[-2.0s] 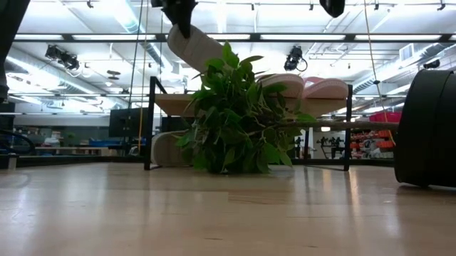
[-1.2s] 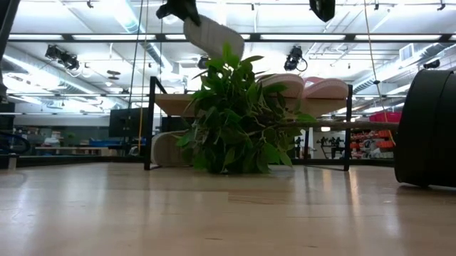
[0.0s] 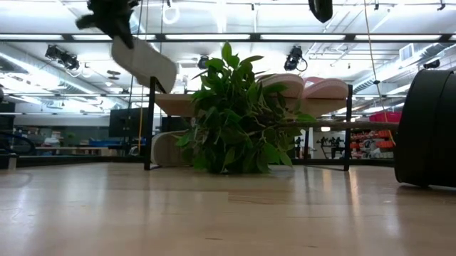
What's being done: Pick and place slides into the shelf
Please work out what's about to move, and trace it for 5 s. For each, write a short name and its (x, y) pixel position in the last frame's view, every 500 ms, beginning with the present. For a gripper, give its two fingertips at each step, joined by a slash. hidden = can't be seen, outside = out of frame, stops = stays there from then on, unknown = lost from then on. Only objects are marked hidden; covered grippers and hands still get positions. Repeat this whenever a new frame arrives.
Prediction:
white slide sandal: (144, 63) (159, 62) (166, 66) (171, 68) (177, 74) (180, 75) (181, 75) (178, 74) (175, 73) (177, 75) (189, 80)
robot's left gripper: (131, 50)/(134, 48) (141, 45)/(143, 45) (150, 48)/(153, 48) (159, 47)/(163, 46) (166, 65)/(170, 65) (172, 65)/(177, 65) (177, 66)/(182, 66) (166, 61)/(171, 61) (163, 56)/(169, 56) (173, 69)/(178, 69) (187, 76)/(203, 75)

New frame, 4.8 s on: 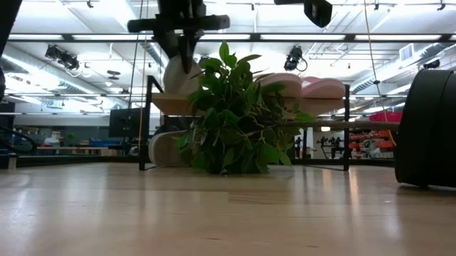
white slide sandal: (183, 78) (197, 83) (197, 83) (197, 83) (197, 83) (197, 83) (197, 81) (191, 80) (188, 79) stops
robot's left gripper: (181, 74)/(186, 74) (195, 78)/(221, 74) (205, 55)/(222, 51) (210, 41)/(214, 39) (209, 58)/(209, 59) (211, 79)/(209, 81) (210, 84)/(210, 85) (200, 83)/(200, 84) (194, 83)/(194, 83) stops

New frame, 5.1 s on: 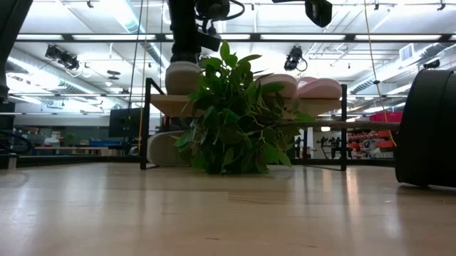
robot's left gripper: (191, 82)/(191, 83) (190, 84)/(189, 86) (190, 84)/(190, 88) (199, 67)/(201, 70) (200, 43)/(207, 40) (156, 54)/(162, 51) (132, 85)/(136, 83) (139, 97)/(141, 96) (138, 112)/(142, 111) (135, 124)/(141, 121) (142, 131)/(149, 129)
robot's right gripper: outside/(274, 1) (274, 0)/(274, 1) (274, 0)/(274, 1) (274, 1)/(274, 2) (281, 9)/(281, 10) stops

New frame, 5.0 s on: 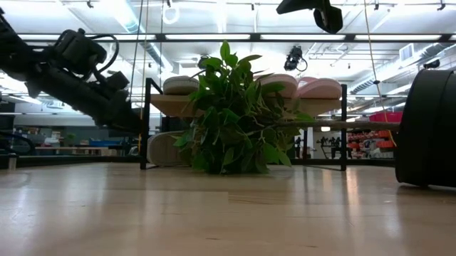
white slide sandal: (190, 149) (190, 149) (191, 149) (192, 149) (183, 147) (171, 145) (161, 140) (150, 135) (140, 114) (129, 90) (133, 65)
robot's left gripper: (142, 131)/(149, 129) (156, 137)/(162, 137) (158, 147)/(164, 148) (158, 147)/(159, 147) (154, 145)/(156, 145) (141, 141)/(142, 141) (131, 139)/(132, 138) (121, 122)/(122, 121) (109, 107)/(112, 105) (97, 82)/(100, 79) (99, 25)/(101, 21)
robot's right gripper: (279, 12)/(279, 13) (278, 11)/(279, 12) (277, 9)/(278, 10) (277, 9)/(278, 10) (277, 9)/(278, 10) (277, 9)/(278, 10) (277, 9)/(278, 10) (277, 9)/(277, 10) (277, 9)/(277, 10) (277, 8)/(277, 9) (274, 2)/(274, 3)

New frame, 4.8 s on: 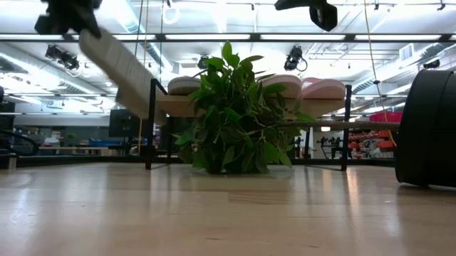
white slide sandal: (123, 76) (148, 49) (173, 21) (213, 29) (220, 55) (222, 66) (221, 72) (220, 74) (220, 74) (221, 73) (226, 58)
robot's left gripper: (98, 46)/(100, 43) (95, 11)/(98, 8) outside (201, 4)/(204, 3) (213, 40)/(217, 40) (211, 43)/(215, 44) (213, 59)/(217, 60) (213, 58)/(217, 59) (212, 58)/(215, 59) (212, 62)/(215, 62) (220, 39)/(223, 39)
robot's right gripper: (277, 7)/(277, 8) outside outside outside outside outside outside outside outside (293, 0)/(293, 1) outside

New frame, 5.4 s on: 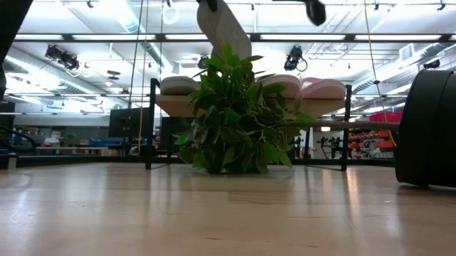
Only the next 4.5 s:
white slide sandal: (180, 86) (180, 86) (180, 86) (180, 86) (180, 86) (180, 86) (180, 86) (178, 86) (174, 85) (171, 85)
white slide sandal: (224, 33) (228, 30) (230, 28) (228, 27) (231, 37) (233, 52) (225, 64) (220, 74) (216, 80) (213, 84)
robot's left gripper: (210, 12)/(213, 11) (210, 9)/(213, 9) (210, 7)/(213, 7) (210, 8)/(212, 8) (208, 4)/(217, 3) outside outside stops
robot's right gripper: outside (256, 1)/(258, 21) (254, 23)/(258, 43) (247, 36)/(248, 42) (254, 39)/(255, 41) (250, 43)/(250, 45) (240, 56)/(240, 58) (234, 67)/(234, 69) (237, 80)/(237, 82) (236, 79)/(239, 86)

